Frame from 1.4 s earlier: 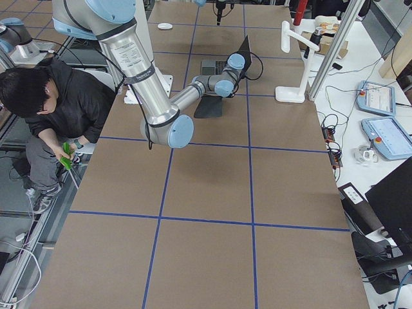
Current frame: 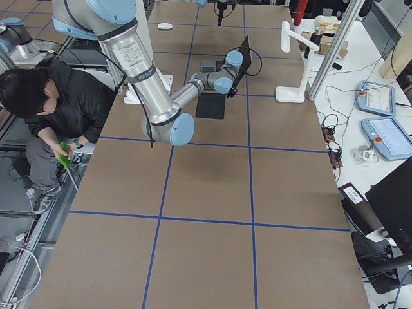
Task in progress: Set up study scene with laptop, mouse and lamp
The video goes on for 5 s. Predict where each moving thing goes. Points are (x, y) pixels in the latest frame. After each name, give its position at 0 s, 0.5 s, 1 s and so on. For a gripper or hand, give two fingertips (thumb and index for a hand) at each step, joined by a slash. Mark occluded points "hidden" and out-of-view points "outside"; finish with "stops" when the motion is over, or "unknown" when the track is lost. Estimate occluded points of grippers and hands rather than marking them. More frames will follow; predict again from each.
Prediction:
green-handled reacher tool: (67, 165) (67, 166) (66, 167) (67, 167) (68, 165) (69, 164) (75, 161) (81, 156) (83, 154) (79, 158) (74, 162)
hand on the left: (67, 154)/(63, 160) (68, 154)/(64, 160) (68, 154)/(64, 160) (69, 153)/(64, 160) (70, 153)/(65, 159) (71, 152)/(65, 158) (74, 152)/(69, 158) (79, 151)/(77, 159) (82, 150)/(81, 159) (78, 147)/(76, 156) (75, 143)/(71, 154)
hand on the right: (65, 147)/(68, 156) (65, 147)/(68, 156) (65, 146)/(68, 156) (66, 146)/(68, 156) (67, 145)/(70, 156) (67, 144)/(71, 156) (74, 147)/(77, 156) (69, 149)/(67, 157) (65, 150)/(60, 158) stops
robot's left gripper: (220, 18)/(219, 25) (221, 18)/(219, 25) (219, 16)/(218, 22) (209, 10)/(209, 16) (197, 5)/(198, 11) (191, 7)/(193, 13) (191, 17)/(192, 23) (186, 17)/(187, 23) (183, 14)/(184, 21) (179, 16)/(179, 23) (174, 19)/(173, 25)
robot's right gripper: (220, 91)/(227, 97) (223, 89)/(234, 97) (233, 96)/(245, 105) (234, 99)/(244, 109) (237, 103)/(244, 114) (238, 101)/(243, 113) (238, 101)/(243, 113) (238, 101)/(243, 113) (237, 99)/(242, 111) (236, 97)/(241, 109) (235, 96)/(239, 108)

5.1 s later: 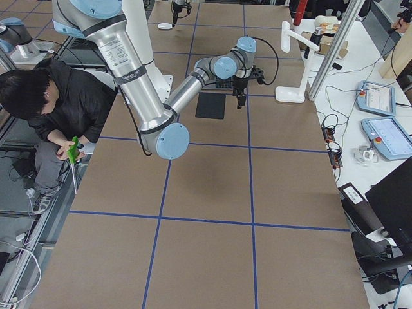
green-handled reacher tool: (73, 162) (70, 166) (66, 171) (63, 175) (63, 173) stops
hand on the left: (74, 143)/(70, 153) (71, 146)/(67, 156) (67, 149)/(63, 158) (64, 152)/(60, 161) (64, 150)/(60, 160) (64, 149)/(60, 158) (62, 149)/(58, 159) (60, 150)/(56, 160) (60, 150)/(56, 160) (62, 150)/(57, 159) (64, 149)/(59, 158)
hand on the right: (65, 151)/(59, 158) (65, 151)/(62, 160) (65, 151)/(64, 162) (65, 151)/(67, 165) (65, 150)/(68, 164) (66, 149)/(68, 162) (64, 150)/(67, 162) (63, 150)/(65, 163) (64, 150)/(65, 162) (66, 149)/(67, 160) (67, 148)/(69, 159)
robot's left gripper: (173, 19)/(172, 26) (171, 19)/(169, 25) (170, 18)/(168, 24) (168, 20)/(166, 27) (167, 20)/(165, 27) (165, 20)/(163, 26) stops

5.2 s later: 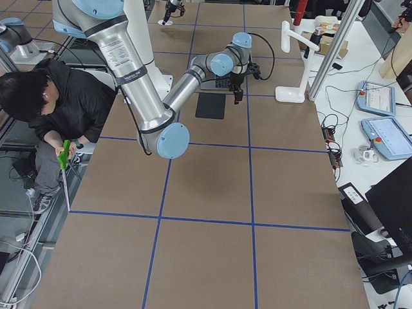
white computer mouse: (165, 23) (164, 26) (163, 30) (168, 40) (175, 53) (184, 66) (194, 80) hidden hidden hidden hidden
green-handled reacher tool: (64, 171) (68, 166) (71, 162) (72, 160) (73, 160) (74, 159) stops
hand on the left: (64, 149)/(60, 157) (66, 149)/(62, 157) (68, 148)/(65, 156) (69, 148)/(66, 156) (70, 148)/(66, 155) stops
hand on the right: (68, 148)/(70, 158) (71, 147)/(72, 157) (73, 147)/(75, 156) (74, 146)/(77, 156) (75, 146)/(77, 155) (76, 146)/(78, 155) (78, 147)/(80, 155) (78, 147)/(80, 155) (78, 147)/(80, 155) (78, 147)/(80, 155) (74, 140)/(75, 147)
robot's left gripper: (163, 20)/(162, 24) (160, 21)/(160, 24) (159, 25)/(160, 29) (163, 41)/(164, 45) (172, 51)/(174, 55) (180, 62)/(183, 67) (190, 77)/(193, 81) (203, 89)/(204, 95) (209, 94)/(210, 100) stops
robot's right gripper: (231, 92)/(236, 104) (231, 91)/(236, 103) (231, 92)/(236, 104) (231, 92)/(236, 104) (231, 93)/(236, 105) (232, 97)/(237, 109) (240, 110)/(243, 123) (243, 120)/(244, 134) (242, 123)/(242, 137) stops

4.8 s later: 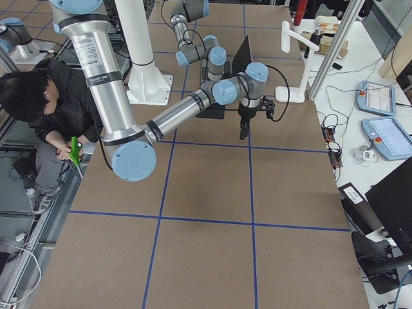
hand on the right: (78, 147)/(80, 155) (69, 130)/(68, 134) (59, 114)/(57, 114) (54, 106)/(50, 103) (52, 107)/(48, 104) (51, 108)/(47, 105) (50, 110)/(45, 106) (48, 110)/(44, 106) outside outside outside
robot's left gripper: (211, 96)/(211, 103) (211, 96)/(211, 103) (210, 98)/(210, 105) (208, 98)/(208, 106) (208, 96)/(207, 107) (210, 92)/(209, 103) (213, 76)/(212, 85) (220, 55)/(219, 62) (226, 33)/(224, 40) (232, 10)/(230, 17) outside/(233, 1)
robot's right gripper: (242, 124)/(242, 138) (242, 124)/(242, 138) (242, 124)/(242, 138) (242, 124)/(242, 139) (242, 124)/(242, 138) (245, 125)/(245, 139) (246, 128)/(246, 142) (246, 138)/(247, 153) (241, 157)/(242, 174) (239, 165)/(240, 185) (233, 176)/(232, 196)

